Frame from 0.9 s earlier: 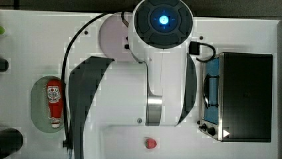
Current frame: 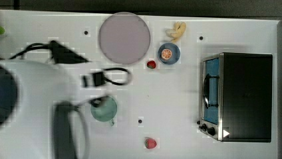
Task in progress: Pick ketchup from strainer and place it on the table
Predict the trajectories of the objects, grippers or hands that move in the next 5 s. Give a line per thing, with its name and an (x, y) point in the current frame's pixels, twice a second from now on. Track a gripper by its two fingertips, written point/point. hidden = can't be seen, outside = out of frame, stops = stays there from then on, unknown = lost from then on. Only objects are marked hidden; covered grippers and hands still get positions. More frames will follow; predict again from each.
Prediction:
red ketchup bottle: hidden (55, 101) (55, 101) (55, 101) (55, 101) (54, 102) (53, 101) (52, 86) (52, 74) hidden hidden
gripper: (97, 93)/(70, 77) (52, 106)/(25, 101) (45, 107)/(20, 108) (53, 106)/(31, 107) (64, 110)/(44, 110) (66, 106)/(48, 105) (60, 107)/(46, 107) (52, 98)/(36, 95) (73, 83)/(57, 77) (134, 79)/(123, 69) (164, 93)/(155, 82)

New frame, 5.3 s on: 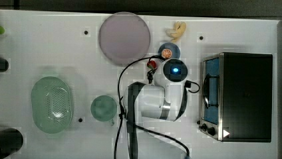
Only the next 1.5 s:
gripper: (162, 96)/(152, 82) (154, 105)/(141, 90) (159, 70)/(141, 50) (159, 78)/(137, 55)

